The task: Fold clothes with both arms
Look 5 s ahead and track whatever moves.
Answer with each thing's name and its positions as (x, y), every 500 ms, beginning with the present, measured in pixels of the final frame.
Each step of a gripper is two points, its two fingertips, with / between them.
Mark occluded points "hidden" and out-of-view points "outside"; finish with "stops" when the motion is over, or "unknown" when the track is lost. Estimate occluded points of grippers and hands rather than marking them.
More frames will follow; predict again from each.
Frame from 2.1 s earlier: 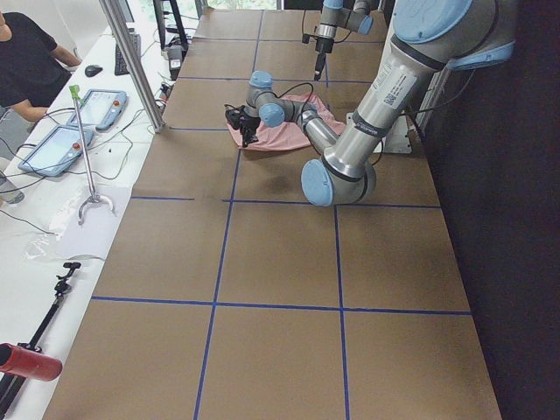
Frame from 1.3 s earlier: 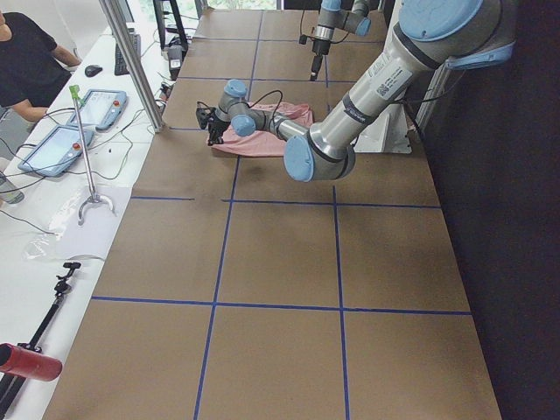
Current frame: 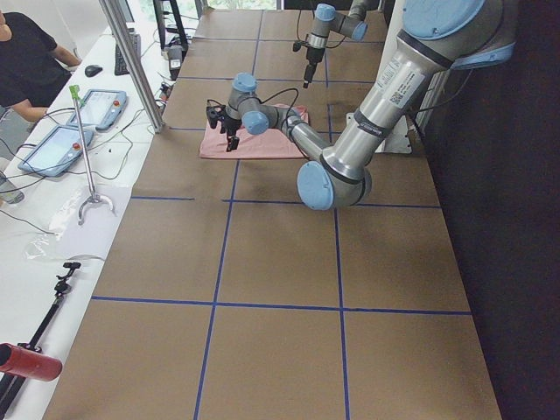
robot's left gripper: (223, 152)/(218, 136) (279, 153)/(267, 139) (319, 154)/(303, 144) (323, 156)/(308, 147) (318, 158)/(303, 148) (318, 158)/(306, 150) (315, 156)/(309, 152) (313, 151)/(312, 151) (310, 148)/(309, 148) stops
robot's right gripper: (305, 88)/(309, 83) (303, 95)/(307, 88) (302, 95)/(306, 88) (302, 94)/(306, 88) (302, 94)/(306, 88) (302, 94)/(306, 88) (302, 94)/(306, 88) (302, 95)/(306, 88) (300, 101)/(306, 94) (296, 112)/(305, 105) (296, 115)/(306, 106)

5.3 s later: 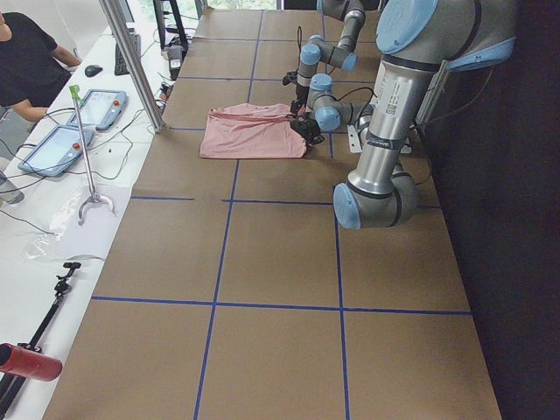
pink cloth: (255, 132) (255, 132) (255, 132) (255, 132) (255, 132) (257, 132) (265, 134) (272, 135) (272, 136) (264, 136) (255, 136)
robot's left gripper: (307, 148)/(307, 147) (307, 147)/(307, 146) (307, 146)/(307, 146) (308, 146)/(307, 146) (308, 146)/(307, 146) (312, 140)/(312, 140) (336, 129)/(336, 129) (330, 128)/(329, 128) (294, 130)/(294, 130) (279, 135)/(278, 135) (265, 138)/(264, 137)
robot's right gripper: (295, 118)/(305, 110) (296, 121)/(306, 112) (297, 121)/(306, 113) (297, 120)/(304, 114) (299, 117)/(301, 116) (301, 113)/(301, 112) (316, 107)/(316, 107) (315, 105)/(315, 104) (289, 104)/(290, 104) (265, 112)/(265, 112) (250, 112)/(251, 112)

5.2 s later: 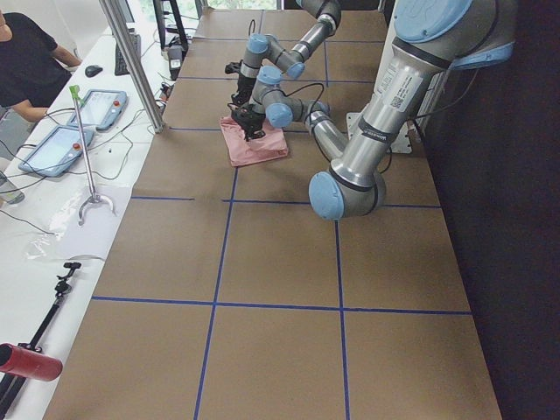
robot's left gripper: (251, 140)/(251, 140) (218, 155)/(210, 145) (216, 156)/(205, 139) (198, 160)/(195, 140) (187, 200)/(195, 179) (194, 258)/(211, 234) (202, 308)/(220, 280) (211, 306)/(227, 278) (218, 302)/(232, 274) (219, 303)/(233, 275) (223, 305)/(233, 275)
robot's right gripper: (240, 112)/(242, 112) (207, 104)/(217, 100) (198, 87)/(210, 82) (214, 42)/(219, 33) (243, 10)/(242, 2) outside outside (277, 3)/outside (272, 4)/outside stops

